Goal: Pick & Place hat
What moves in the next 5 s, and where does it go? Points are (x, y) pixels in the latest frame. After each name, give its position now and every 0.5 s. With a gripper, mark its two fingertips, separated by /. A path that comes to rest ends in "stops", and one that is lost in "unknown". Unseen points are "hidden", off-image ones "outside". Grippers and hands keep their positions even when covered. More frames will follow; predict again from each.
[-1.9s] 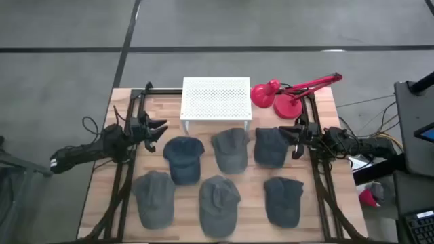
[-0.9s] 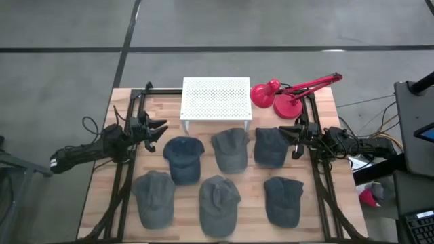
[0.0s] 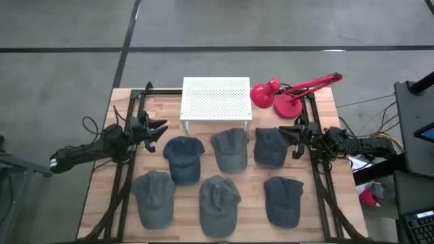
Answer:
robot's right gripper: (279, 130)/(279, 128) (280, 128)/(280, 127) (280, 128)/(280, 127) (277, 127)/(277, 126) (270, 137)/(271, 136) (263, 145)/(268, 141) (274, 151)/(285, 149) (270, 145)/(283, 146) (267, 142)/(279, 145) (273, 145)/(277, 145) (273, 144)/(274, 143)

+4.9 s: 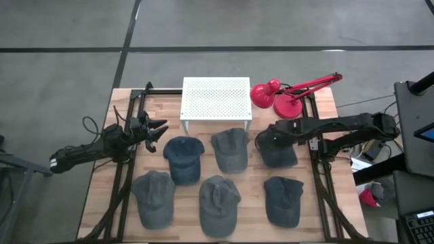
navy baseball cap: (275, 146) (253, 127) (230, 108) (231, 100) (236, 94) (236, 96) stops
robot's right gripper: (275, 145)/(275, 145) (259, 136)/(259, 136) (232, 103)/(232, 102) (232, 91)/(233, 90) (236, 90)/(237, 90) (236, 91)/(239, 91) (234, 92)/(240, 92) (233, 92)/(243, 90) (246, 120)/(255, 115) (262, 160)/(271, 156) (279, 188)/(292, 186)

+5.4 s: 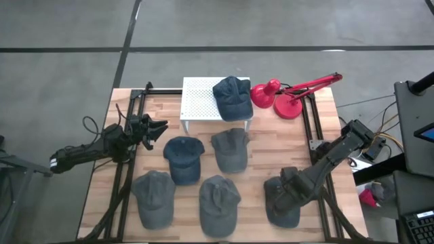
navy baseball cap: (283, 201) (283, 201) (282, 201) (280, 199) (274, 195) (268, 191) (245, 157) (239, 118) (241, 97) (237, 87) (234, 83)
robot's right gripper: (281, 197)/(295, 197) (277, 197)/(291, 197) (278, 198)/(287, 198) (281, 200)/(282, 200) (279, 194)/(279, 194) (269, 189)/(269, 189) (244, 156)/(244, 156) (241, 109)/(241, 109) (244, 91)/(244, 91) (236, 84)/(236, 84) (232, 84)/(232, 84)

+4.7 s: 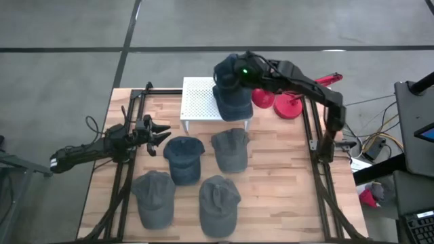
navy baseball cap: (234, 81) (235, 86) (234, 91) stops
robot's left gripper: (170, 127)/(171, 133) (170, 127)/(171, 133) (170, 127)/(171, 133) (170, 127)/(171, 133) (170, 127)/(171, 133) (170, 127)/(171, 133) (165, 125)/(166, 131) (166, 124)/(167, 130) (179, 125)/(180, 131) (200, 133)/(201, 138) (211, 150)/(214, 154)
robot's right gripper: (235, 77)/(235, 77) (238, 84)/(238, 84) (234, 89)/(234, 89) (233, 91)/(238, 90) (231, 90)/(236, 89) (231, 123)/(234, 119) (248, 124)/(249, 122) (260, 131)/(260, 130) (269, 134)/(269, 133) (283, 136)/(283, 135) (291, 141)/(291, 140)

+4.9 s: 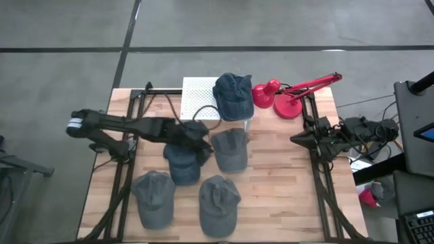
denim blue baseball cap: (184, 159) (184, 159) (184, 159) (184, 159) (184, 159) (184, 159) (185, 159) (187, 159) (188, 159) (191, 158) (200, 154)
robot's left gripper: (212, 146)/(215, 151) (196, 153)/(201, 155) (188, 159)/(194, 161) (182, 158)/(188, 159) (180, 149)/(188, 150) (183, 157)/(193, 156) (183, 159)/(193, 158) (184, 161)/(188, 161) (187, 158)/(187, 158) (192, 154)/(192, 154) (202, 146)/(202, 146)

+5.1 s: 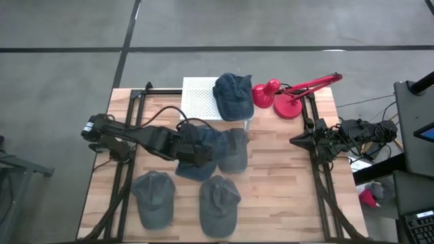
denim blue baseball cap: (201, 152) (217, 138) (226, 117) (233, 104) (235, 104) (237, 103) (235, 105) (233, 106) (232, 105) (234, 102) (243, 93)
robot's left gripper: (203, 145)/(203, 145) (217, 128)/(217, 128) (220, 107)/(220, 107) (230, 93)/(230, 93) (235, 91)/(235, 91) (237, 94)/(237, 94) (239, 97)/(239, 97) (243, 98)/(243, 98) (245, 99)/(245, 99) (245, 99)/(245, 99) (244, 100)/(247, 102)
robot's right gripper: (290, 143)/(289, 142) (289, 140)/(289, 139) (282, 136)/(282, 134) (284, 115)/(285, 109) (272, 107)/(279, 94) (258, 100)/(269, 84) (249, 107)/(255, 90) (245, 115)/(248, 96) (242, 111)/(244, 98) (244, 102)/(244, 102) (260, 89)/(260, 89)

